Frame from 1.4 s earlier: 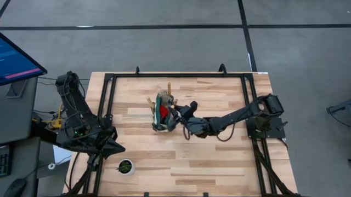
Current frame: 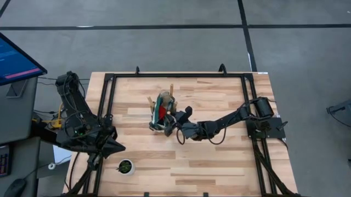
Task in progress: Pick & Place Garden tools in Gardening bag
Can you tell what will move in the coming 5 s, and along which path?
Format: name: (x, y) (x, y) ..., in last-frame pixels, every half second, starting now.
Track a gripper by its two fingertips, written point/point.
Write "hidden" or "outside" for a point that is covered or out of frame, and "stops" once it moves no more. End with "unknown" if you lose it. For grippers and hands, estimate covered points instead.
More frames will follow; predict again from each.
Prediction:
wooden-handled garden tool: (169, 115) (172, 117) (174, 119) stops
robot's left gripper: (124, 148)/(124, 148) (124, 147)/(124, 147) (124, 147)/(124, 147) (117, 125)/(116, 125) (103, 104)/(103, 104) (95, 116)/(95, 116) (51, 138)/(50, 138) (71, 148)/(71, 148) (82, 163)/(82, 163) (94, 168)/(94, 168) (97, 168)/(97, 168)
robot's right gripper: (166, 113)/(167, 111) (163, 115)/(166, 112) (162, 115)/(168, 106) (183, 101)/(189, 90) (219, 100)/(222, 89) (229, 101)/(227, 96) (244, 104)/(238, 96) (237, 112)/(232, 105) (230, 127)/(225, 118) (227, 130)/(223, 120) (223, 130)/(220, 120)

